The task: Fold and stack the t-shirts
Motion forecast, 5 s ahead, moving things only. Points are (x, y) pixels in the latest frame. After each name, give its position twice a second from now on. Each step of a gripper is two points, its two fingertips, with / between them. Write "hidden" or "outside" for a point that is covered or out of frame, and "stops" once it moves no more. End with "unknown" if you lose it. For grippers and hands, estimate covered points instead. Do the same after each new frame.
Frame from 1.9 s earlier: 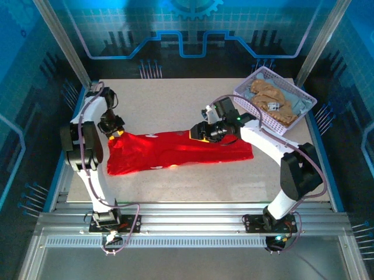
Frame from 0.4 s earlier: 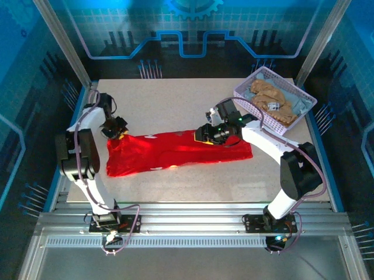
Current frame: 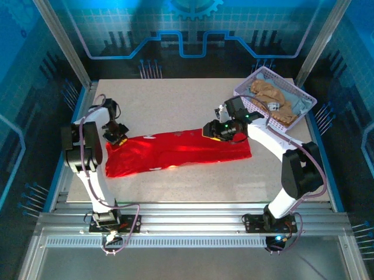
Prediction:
red t-shirt with teddy bear print: (175, 150) (175, 150) (179, 148) (191, 142) (193, 139) (200, 141) (199, 140) (198, 139) stops
robot's left gripper: (122, 144)/(123, 143) (133, 138)/(137, 135) (152, 149)/(154, 146) (169, 114)/(173, 111) (159, 117)/(162, 114) (174, 114)/(176, 111) (187, 109)/(190, 105) (170, 127)/(174, 122) (181, 195)/(189, 191) (183, 198)/(188, 195) (186, 192)/(186, 192)
robot's right gripper: (203, 135)/(211, 137) (218, 133)/(226, 136) (227, 141)/(235, 143) (214, 172)/(222, 175) (194, 127)/(201, 128) (206, 134)/(211, 137) (208, 138)/(213, 142) (220, 129)/(228, 133) (220, 183)/(230, 187) (219, 190)/(226, 193) (221, 184)/(221, 184)

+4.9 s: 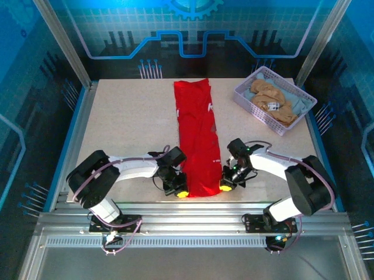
red t-shirt with teddy bear print: (198, 139) (196, 125) (196, 116) (196, 116) (196, 116) (196, 113) (198, 131) (197, 144) (196, 139) (193, 127) (192, 124)
robot's left gripper: (186, 195)/(186, 195) (187, 157)/(187, 156) (184, 117)/(185, 116) (172, 140)/(178, 134) (178, 155)/(183, 148) (183, 145)/(183, 145) (181, 157)/(181, 157) (185, 181)/(186, 181) (182, 141)/(182, 141) (173, 119)/(174, 116) (168, 122)/(172, 113)
robot's right gripper: (221, 188)/(222, 188) (217, 152)/(217, 152) (209, 114)/(210, 115) (214, 123)/(225, 129) (214, 144)/(222, 150) (215, 142)/(215, 143) (217, 155)/(217, 155) (224, 181)/(225, 182) (215, 133)/(215, 133) (200, 104)/(205, 110) (207, 98)/(214, 105)

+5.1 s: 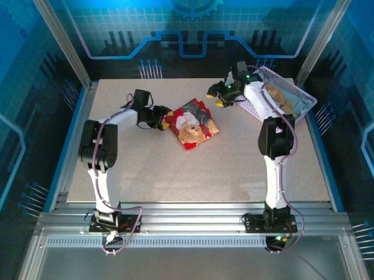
red t-shirt with teddy bear print: (192, 124) (192, 125) (192, 160) (195, 180) (195, 180) (198, 169) (200, 167) (200, 164) stops
robot's left gripper: (168, 124)/(172, 115) (167, 127)/(172, 118) (156, 141)/(163, 131) (161, 160)/(169, 151) (166, 174)/(173, 167) (180, 149)/(180, 149) (182, 146)/(183, 146) (187, 143)/(188, 141) (177, 140)/(184, 136) (186, 142)/(190, 139) (182, 144)/(189, 140)
robot's right gripper: (207, 97)/(214, 103) (203, 122)/(210, 127) (206, 162)/(210, 163) (208, 149)/(216, 150) (196, 153)/(202, 152) (207, 145)/(207, 145) (215, 143)/(215, 143) (219, 144)/(219, 144) (219, 138)/(226, 140) (215, 157)/(218, 159) (216, 161)/(220, 163)

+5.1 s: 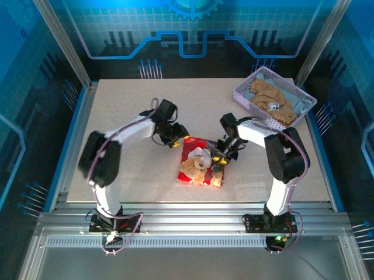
red t-shirt with teddy bear print: (202, 162) (203, 160) (206, 157) (207, 155) (202, 148) (155, 126) (129, 111) (123, 105) stops
robot's left gripper: (179, 144)/(187, 138) (195, 187)/(201, 176) (210, 180)/(213, 170) (218, 179)/(223, 169) (220, 166)/(221, 164) (176, 138)/(176, 137) (141, 124)/(141, 123) (132, 118)/(134, 115) (124, 122)/(131, 105) (107, 147)/(121, 130) (106, 149)/(126, 142)
robot's right gripper: (216, 161)/(220, 163) (214, 157)/(218, 160) (220, 145)/(225, 150) (225, 144)/(230, 148) (231, 145)/(237, 150) (234, 146)/(239, 151) (231, 143)/(237, 148) (222, 130)/(227, 134) (218, 114)/(228, 123) (237, 116)/(258, 123) (248, 142)/(270, 143)

